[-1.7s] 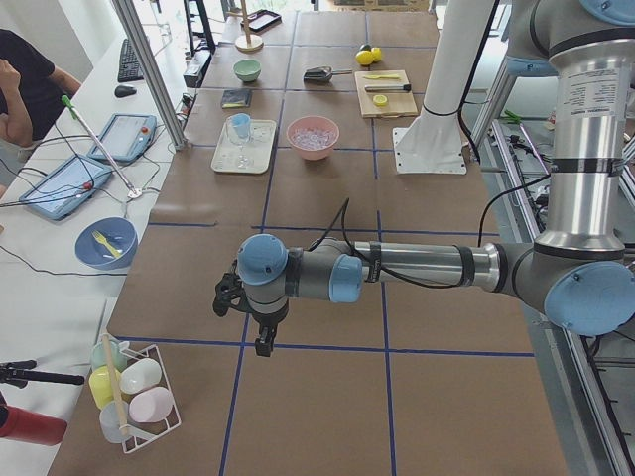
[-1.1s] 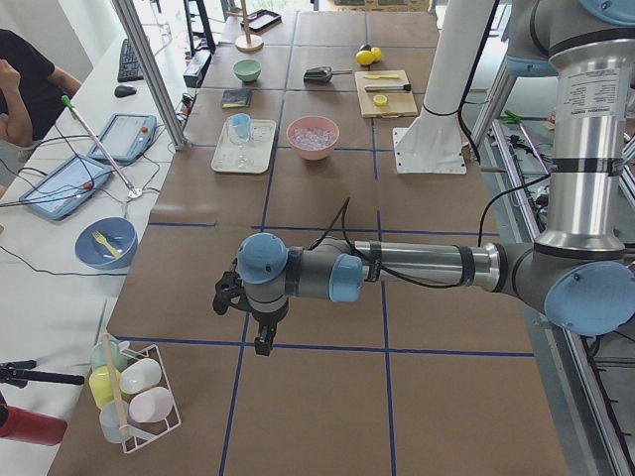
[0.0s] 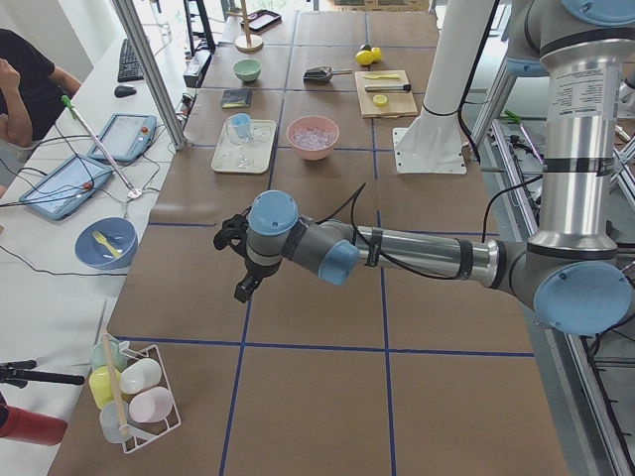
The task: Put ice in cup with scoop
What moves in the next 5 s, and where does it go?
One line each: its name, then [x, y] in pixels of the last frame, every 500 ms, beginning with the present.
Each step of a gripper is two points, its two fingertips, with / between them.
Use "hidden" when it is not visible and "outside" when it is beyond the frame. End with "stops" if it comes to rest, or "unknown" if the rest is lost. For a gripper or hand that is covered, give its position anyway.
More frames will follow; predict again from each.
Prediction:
metal scoop: [321, 74] [321, 74] [321, 74] [321, 74] [321, 74] [321, 74] [321, 74] [321, 74] [321, 74] [317, 71] [308, 64]
robot's left gripper: [246, 297]/[268, 270] [260, 241]/[285, 225] [273, 205]/[300, 197] [281, 191]/[308, 187] [291, 181]/[317, 177] [302, 173]/[327, 169] [307, 172]/[331, 169] [307, 175]/[331, 173] stops
robot's right gripper: outside [311, 4]/outside [307, 15]/[308, 9] [307, 32]/[309, 26] [314, 47]/[317, 40] [323, 63]/[327, 55] [336, 72]/[338, 62] [343, 77]/[344, 66] [344, 77]/[345, 71] [345, 75]/[345, 72] [337, 68]/[337, 66]

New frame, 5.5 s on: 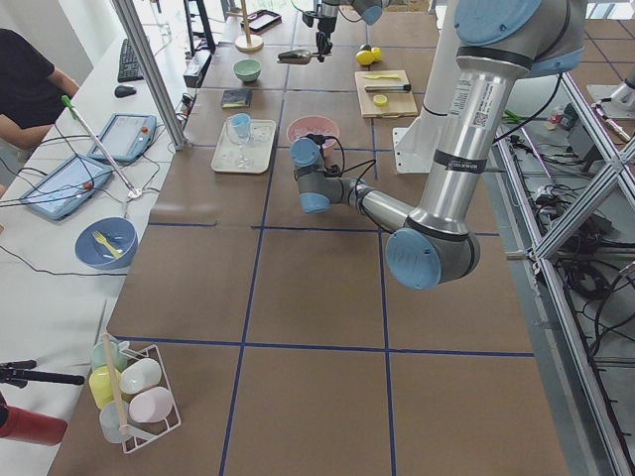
metal scoop: [299, 57] [287, 49] [291, 60] [296, 69] [301, 78] [307, 86] [305, 87] [304, 88] [303, 89] [304, 91] [308, 96]
robot's left gripper: [308, 179]/[332, 177] [309, 180]/[333, 177] [310, 180]/[334, 177] [310, 180]/[334, 178] [310, 180]/[334, 178] [312, 176]/[335, 174] [315, 171]/[338, 170] [319, 167]/[342, 165] stops
robot's right gripper: [322, 59]/[320, 57] [310, 52]/[307, 49] [312, 57]/[308, 54] [310, 54]/[306, 52] [320, 66]/[315, 64] [320, 67]/[316, 65] [321, 64]/[317, 62] [318, 61]/[314, 59] [311, 61]/[306, 60] [312, 62]/[307, 61] [315, 63]/[310, 63]

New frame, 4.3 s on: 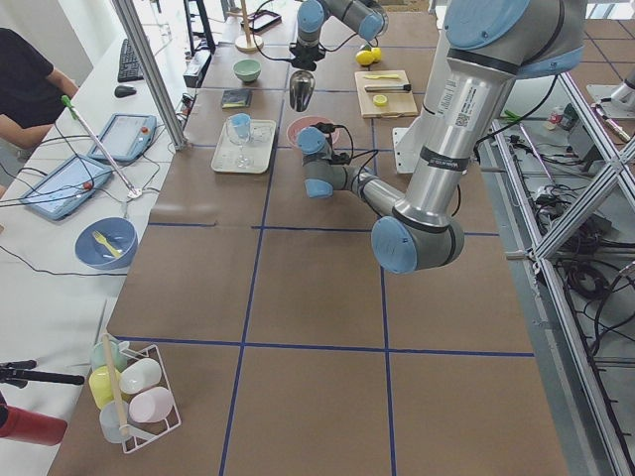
metal scoop: [302, 89] [306, 94] [311, 98] [313, 103] [314, 105] [314, 106] [314, 109] [314, 113] [314, 117] [314, 120] [314, 123]
robot's left gripper: [320, 166]/[343, 164] [320, 167]/[343, 166] [320, 168]/[343, 167] [320, 168]/[343, 167] [317, 164]/[339, 162] [311, 161]/[333, 159] [306, 161]/[328, 159] stops
robot's right gripper: [310, 59]/[305, 58] [314, 64]/[309, 63] [316, 64]/[311, 64] [316, 68]/[311, 68] [316, 69]/[311, 69] [316, 69]/[311, 69] [316, 69]/[311, 69] [315, 73]/[310, 73] [316, 77]/[311, 77] [317, 85]/[312, 85] [315, 92]/[310, 92]

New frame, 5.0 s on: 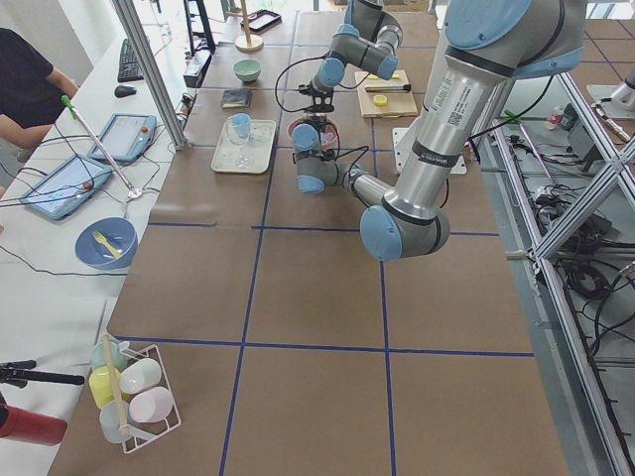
metal scoop: [315, 123] [313, 122] [311, 121] [309, 122] [305, 118] [299, 113] [287, 98] [276, 87] [270, 88] [265, 90] [261, 92]
robot's left gripper: [305, 162]/[327, 160] [305, 163]/[327, 161] [304, 163]/[326, 161] [304, 164]/[326, 162] [303, 164]/[325, 162] [301, 165]/[323, 162] [295, 171]/[318, 169] [272, 191]/[297, 186] [243, 228]/[269, 217] [225, 248]/[251, 229] [224, 265]/[247, 243]
robot's right gripper: [315, 92]/[310, 92] [314, 96]/[309, 95] [313, 104]/[309, 103] [313, 108]/[308, 108] [311, 109]/[306, 109] [308, 106]/[304, 105] [298, 91]/[293, 90] [288, 74]/[284, 73] [286, 66]/[282, 64] [285, 73]/[282, 71] [287, 79]/[283, 77]

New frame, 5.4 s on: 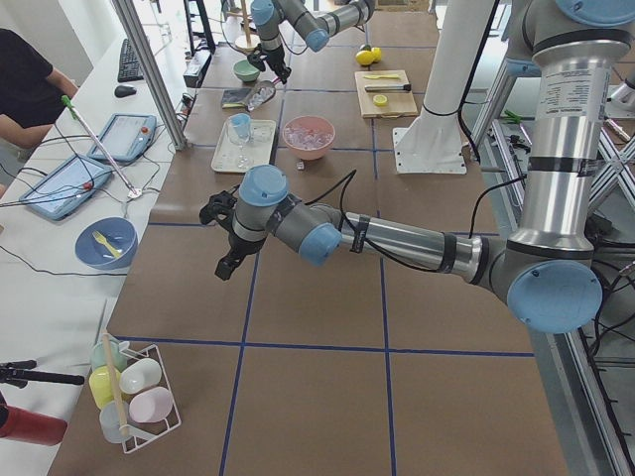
metal scoop: [260, 95] [257, 96] [254, 96] [252, 96] [253, 96] [255, 91] [263, 75] [275, 63] [291, 61] [306, 59] [312, 63]
robot's left gripper: [227, 276]/[249, 252] [229, 280]/[252, 256] [229, 280]/[252, 256] [229, 280]/[252, 255] [229, 280]/[252, 255] [229, 280]/[252, 255] [229, 280]/[252, 256] [229, 280]/[252, 256] [230, 286]/[252, 261] stops
robot's right gripper: [286, 81]/[283, 78] [282, 81]/[279, 78] [280, 80]/[277, 78] [279, 78]/[277, 76] [279, 77]/[277, 74] [281, 75]/[278, 72] [288, 62]/[286, 60] [305, 47]/[303, 44] [322, 44]/[321, 41] [332, 56]/[332, 53] [339, 67]/[339, 64]

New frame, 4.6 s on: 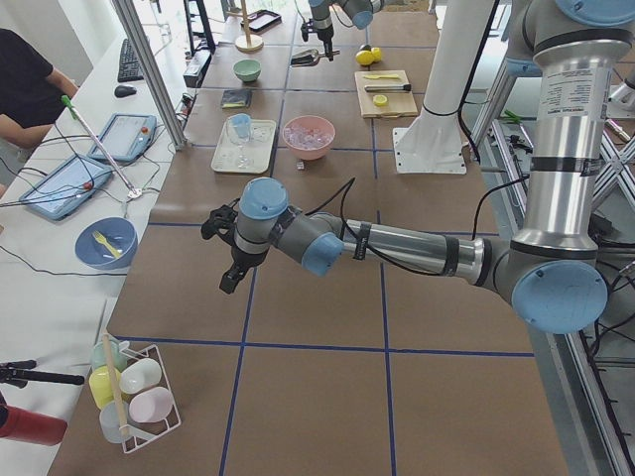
metal scoop: [308, 59] [312, 64] [317, 70] stops
robot's left gripper: [231, 289]/[252, 263] [231, 289]/[252, 263] [231, 288]/[252, 263] [230, 287]/[252, 262] [232, 290]/[253, 265] [241, 304]/[260, 276] [258, 341]/[274, 308] [273, 353]/[284, 318] stops
robot's right gripper: [333, 58]/[333, 55] [339, 67]/[339, 64] [341, 69]/[341, 65] [340, 71]/[341, 61] [330, 59]/[331, 46] [316, 31]/[314, 20] [311, 10]/[309, 2] [310, 6]/outside [309, 1]/outside outside outside

